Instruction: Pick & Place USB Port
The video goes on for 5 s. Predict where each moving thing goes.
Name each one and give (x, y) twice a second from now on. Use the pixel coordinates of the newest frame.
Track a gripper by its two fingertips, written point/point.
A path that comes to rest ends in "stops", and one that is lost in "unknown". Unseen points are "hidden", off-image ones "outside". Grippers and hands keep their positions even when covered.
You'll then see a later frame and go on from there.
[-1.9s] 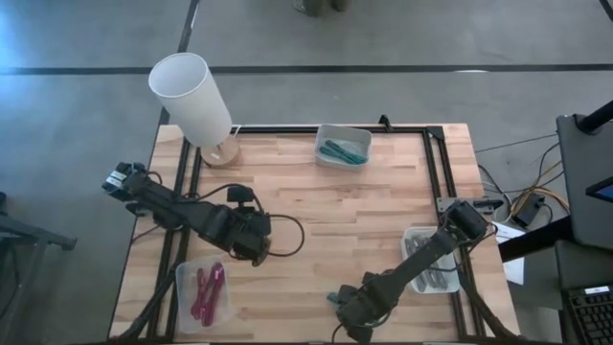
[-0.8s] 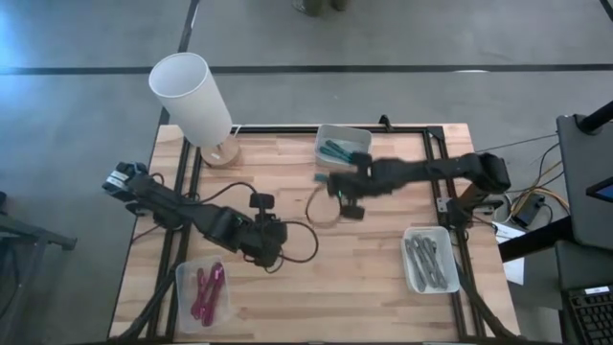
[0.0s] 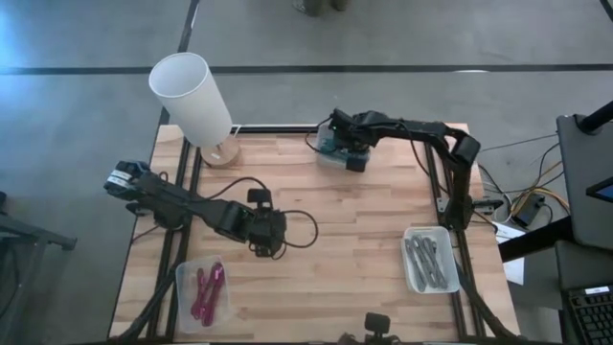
robot's left gripper: (276, 216)/(277, 221) (276, 216)/(276, 221) (276, 213)/(277, 218) (268, 193)/(270, 199) (250, 181)/(252, 186) (245, 188)/(246, 193) (243, 190)/(244, 196) (237, 190)/(238, 196) (238, 194)/(238, 199) (238, 191)/(239, 197) (238, 188)/(239, 193)
robot's right gripper: (354, 149)/(354, 149) (355, 154)/(355, 152) (356, 152)/(357, 147) (359, 140)/(360, 137) (367, 169)/(368, 165) (369, 184)/(370, 181) (371, 186)/(371, 183) (378, 189)/(377, 186) (379, 200)/(379, 197) (385, 203)/(384, 200) (384, 205)/(384, 202)

